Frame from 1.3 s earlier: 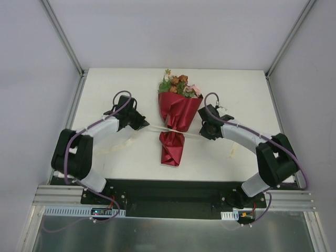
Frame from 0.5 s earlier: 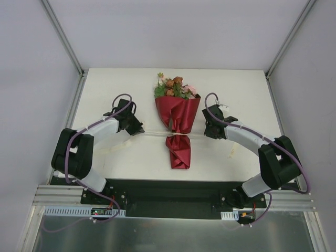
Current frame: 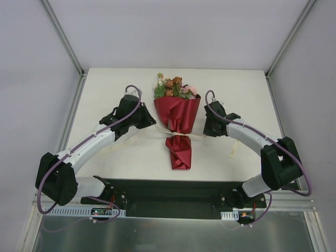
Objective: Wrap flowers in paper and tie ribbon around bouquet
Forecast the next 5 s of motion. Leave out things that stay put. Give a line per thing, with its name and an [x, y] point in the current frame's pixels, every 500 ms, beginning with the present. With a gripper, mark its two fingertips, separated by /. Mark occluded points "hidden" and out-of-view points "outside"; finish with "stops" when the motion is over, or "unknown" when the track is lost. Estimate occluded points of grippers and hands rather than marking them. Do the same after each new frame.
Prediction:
cream ribbon: [164, 134] [167, 135] [171, 135] [174, 135] [174, 133] [173, 131] [171, 131] [167, 133] [164, 134] stops
robot's left gripper: [155, 121]/[155, 121] [177, 124]/[177, 124] [184, 124]/[184, 124] [184, 126]/[184, 126] [183, 129]/[183, 129] [175, 139]/[175, 139] [177, 137]/[177, 137] [179, 135]/[179, 135] [178, 126]/[178, 126] [170, 124]/[170, 124] [169, 122]/[169, 122]
robot's right gripper: [207, 134]/[207, 134] [199, 132]/[200, 132] [230, 129]/[242, 136] [235, 135]/[241, 137] [226, 117]/[226, 117] [157, 104]/[157, 104] [149, 130]/[149, 130] [166, 124]/[176, 125] [174, 164]/[182, 151] [147, 152]/[154, 141] [148, 147]/[150, 146]

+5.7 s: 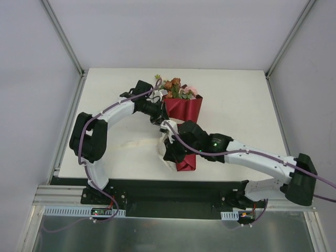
cream ribbon: [163, 140] [171, 138] [169, 139] [174, 139] [175, 140] [177, 140] [177, 140] [177, 140] [176, 140] stops
robot's left gripper: [173, 126]/[173, 126] [172, 121]/[172, 121] [184, 125]/[184, 125] [176, 124]/[176, 124] [176, 123]/[176, 123] [176, 125]/[176, 125] [176, 125]/[176, 125] [173, 130]/[173, 130] [159, 150]/[160, 150] [173, 115]/[179, 116] [181, 125]/[185, 128]
robot's right gripper: [164, 158]/[164, 158] [213, 158]/[213, 158] [186, 153]/[186, 153] [221, 154]/[221, 154] [224, 145]/[237, 146] [189, 144]/[195, 138] [187, 139]/[191, 135] [190, 137]/[190, 137] [187, 140]/[187, 140] [187, 144]/[187, 144] [186, 143]/[186, 143]

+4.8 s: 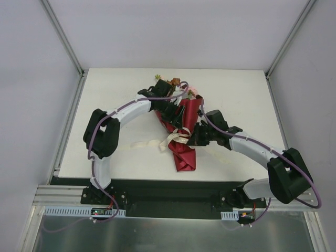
robot's left gripper: [177, 125]/[183, 128] [182, 126]/[184, 128] [183, 128]/[183, 128] [183, 134]/[183, 134] [183, 139]/[183, 139] [182, 138]/[182, 138] [182, 138]/[182, 138] [182, 140]/[182, 140] [182, 140]/[182, 140] [180, 143]/[180, 143] [180, 132]/[183, 133]
robot's right gripper: [187, 144]/[187, 144] [185, 142]/[185, 142] [183, 139]/[183, 139] [180, 134]/[180, 134] [180, 133]/[181, 135] [184, 137]/[188, 140] [185, 133]/[194, 142] [184, 129]/[188, 140] [180, 132]/[182, 140] [180, 133]/[180, 133] [181, 136]/[181, 136]

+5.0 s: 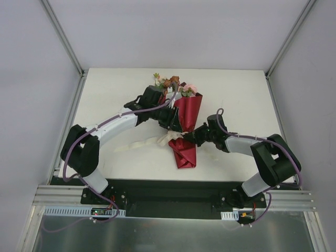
robot's left gripper: [181, 129]/[183, 130] [182, 129]/[182, 129] [180, 133]/[180, 134] [179, 136]/[180, 137] [181, 134]/[181, 134] [183, 133]/[183, 133] [181, 132]/[181, 132] [181, 133]/[181, 133] [181, 132]/[181, 132] stops
robot's right gripper: [181, 136]/[181, 136] [182, 134]/[182, 134] [182, 134]/[182, 134] [182, 133]/[182, 133] [182, 134]/[184, 138] [184, 136]/[188, 141] [186, 131]/[190, 131] [183, 129]/[185, 127] [181, 129]/[183, 126] [181, 133]/[183, 131] [179, 134]/[182, 131]

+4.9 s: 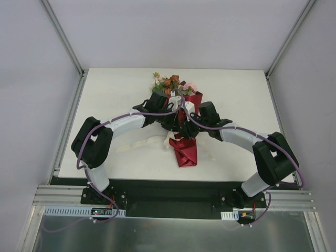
cream ribbon: [169, 139] [169, 139] [170, 139] [171, 138] [172, 137] [176, 135] [181, 135] [183, 136] [181, 139] [181, 140] [180, 143]
robot's left gripper: [181, 130]/[181, 130] [181, 128]/[181, 128] [177, 126]/[182, 128] [157, 141]/[165, 144] [166, 142]/[169, 143] [170, 146]/[170, 146] [178, 152]/[178, 152] [177, 162]/[177, 162] [173, 167]/[173, 167] [175, 164]/[175, 164] [172, 164]/[177, 164]
robot's right gripper: [179, 134]/[182, 131] [180, 131]/[181, 130] [182, 126]/[182, 126] [183, 127]/[183, 127] [183, 127]/[183, 127] [186, 116]/[186, 116] [188, 114]/[188, 114] [193, 111]/[193, 111] [194, 110]/[194, 110] [192, 131]/[201, 130] [183, 145]/[188, 144]

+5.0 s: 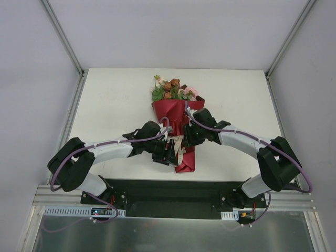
cream ribbon: [180, 143] [179, 143] [179, 142] [181, 144] [183, 147] [186, 147] stops
robot's left gripper: [171, 164]/[178, 164] [170, 161]/[179, 163] [169, 161]/[178, 163] [169, 161]/[178, 163] [175, 163]/[182, 165] [175, 161]/[183, 165] [178, 163]/[178, 163] [179, 163]/[179, 163] [179, 164]/[179, 164] [177, 165]/[177, 165] [176, 166]/[176, 166]
robot's right gripper: [183, 145]/[187, 144] [181, 146]/[184, 145] [181, 143]/[181, 143] [184, 159]/[184, 159] [186, 167]/[187, 167] [201, 148]/[211, 150] [194, 125]/[202, 130] [191, 125]/[198, 135] [190, 128]/[193, 134] [193, 129]/[195, 133] [195, 131]/[195, 131]

